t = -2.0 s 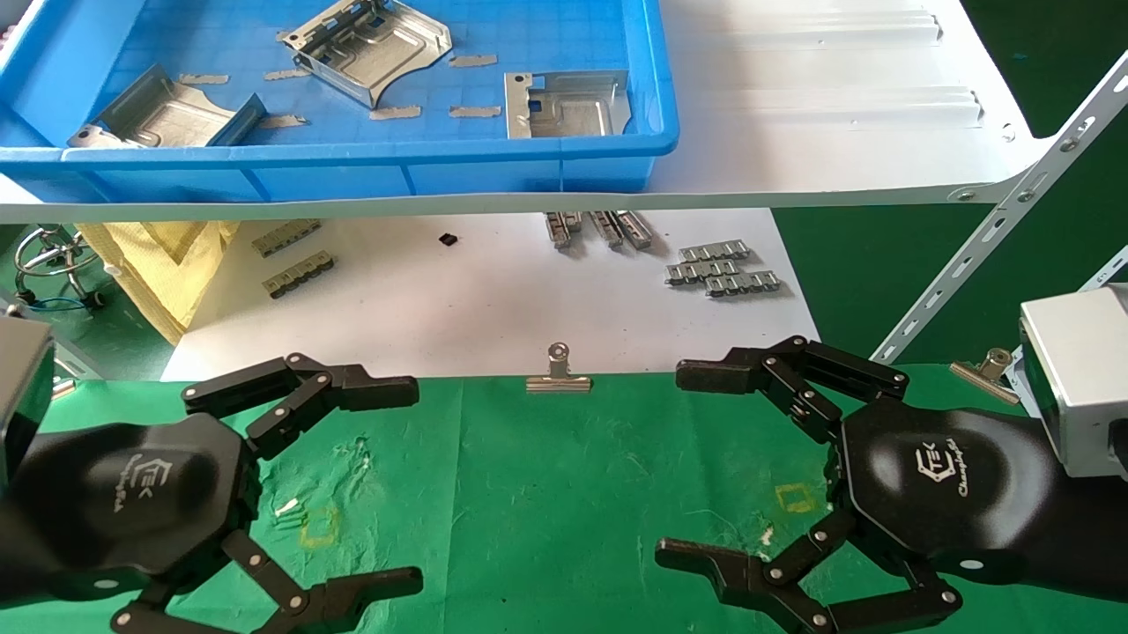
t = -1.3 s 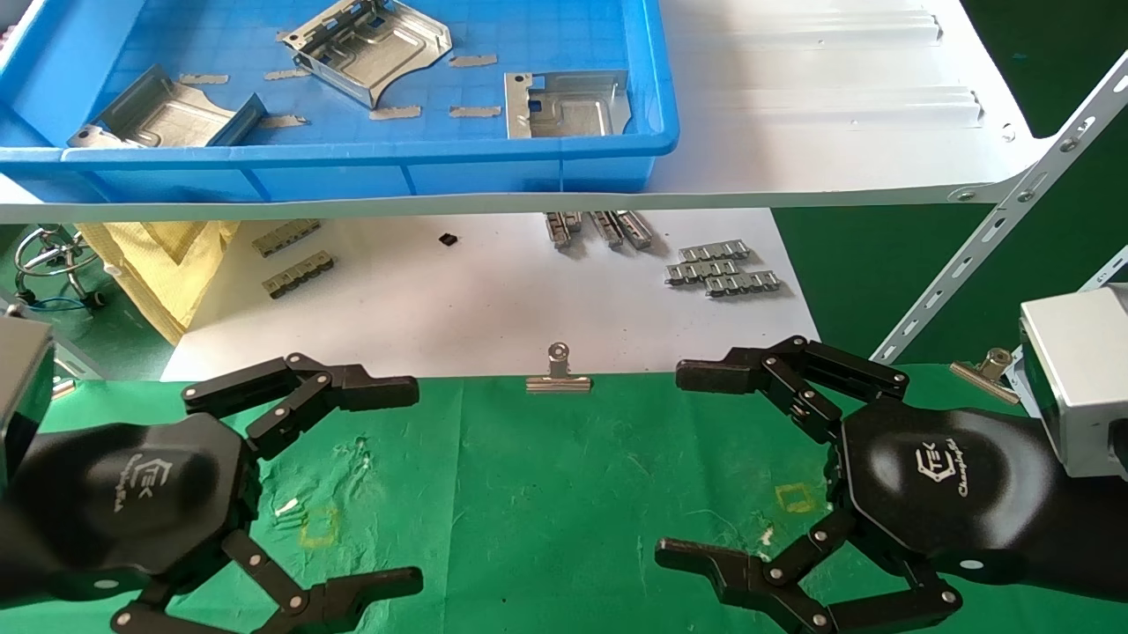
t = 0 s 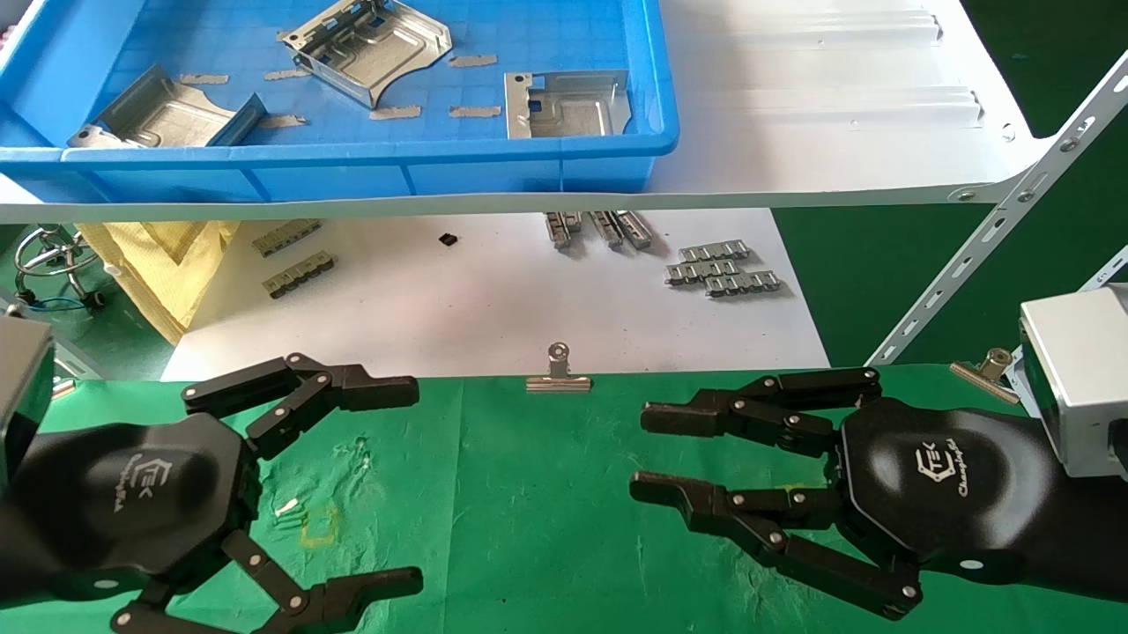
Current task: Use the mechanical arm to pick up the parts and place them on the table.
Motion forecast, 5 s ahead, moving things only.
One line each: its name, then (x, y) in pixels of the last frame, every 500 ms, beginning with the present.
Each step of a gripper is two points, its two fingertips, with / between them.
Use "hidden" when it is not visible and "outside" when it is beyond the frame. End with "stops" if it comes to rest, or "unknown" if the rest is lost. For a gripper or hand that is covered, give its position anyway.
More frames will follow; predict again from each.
stamped metal bracket: (367, 46) (367, 46) (367, 46) (364, 44) (360, 40) (356, 37) (347, 19) (379, 71) (378, 177) (327, 364) (318, 432)
robot's left gripper: (414, 561)/(413, 407) (419, 475)/(408, 335) (409, 77)/(356, 5) (392, 3)/outside (385, 26)/outside (364, 20)/outside outside outside (384, 101)/(379, 85) (354, 322)/(352, 307) (351, 374)/(350, 361)
robot's right gripper: (701, 483)/(704, 422) (697, 459)/(698, 442) (697, 453)/(697, 447) (697, 453)/(697, 447) (697, 453)/(697, 447) (697, 453)/(697, 447) (697, 453)/(697, 447) (697, 453)/(697, 447) (697, 459)/(698, 441) (702, 486)/(705, 419) (716, 516)/(719, 399)

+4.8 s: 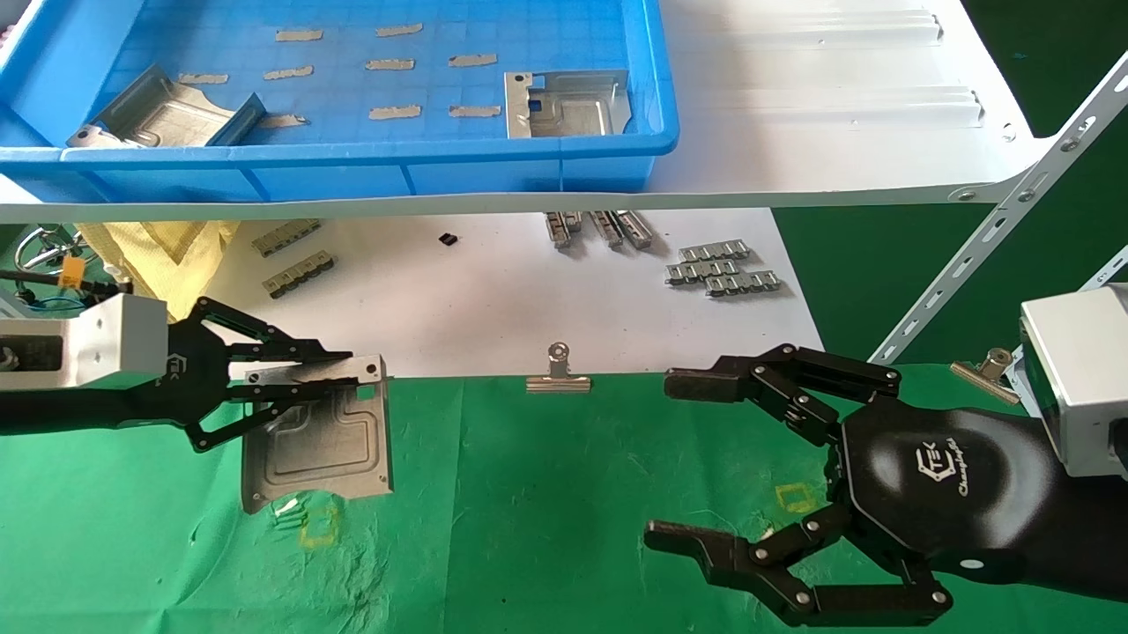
stamped metal bracket: (316, 432) (321, 432) (321, 430) (323, 448) (318, 474) (316, 493) (317, 512) stops
robot's left gripper: (350, 364)/(349, 351) (352, 379)/(351, 367) (352, 384)/(351, 372) (352, 401)/(351, 389) (347, 434)/(347, 423) (350, 436)/(350, 426) (349, 473)/(350, 463) (354, 453)/(354, 431) (353, 416)/(337, 369) (362, 425)/(340, 354) (381, 426)/(359, 342)
robot's right gripper: (710, 505)/(714, 406) (723, 526)/(726, 394) stops

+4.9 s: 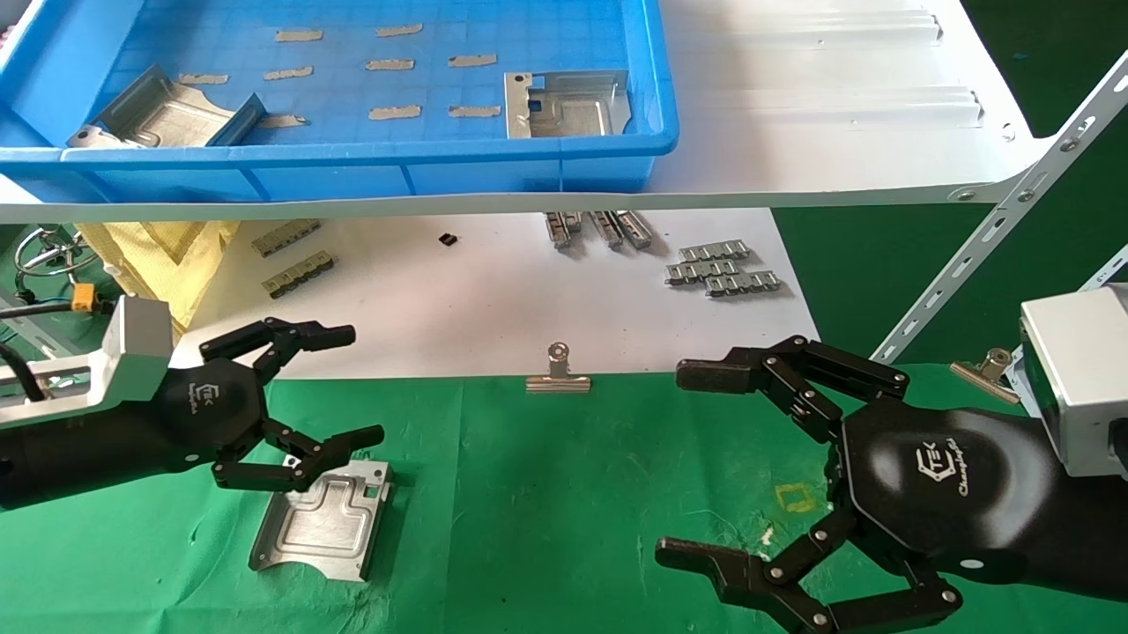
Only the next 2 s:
robot's left gripper: (378, 425)/(355, 344) (393, 437)/(374, 342) (405, 483)/(394, 363) (415, 571)/(414, 412) (415, 574)/(415, 414)

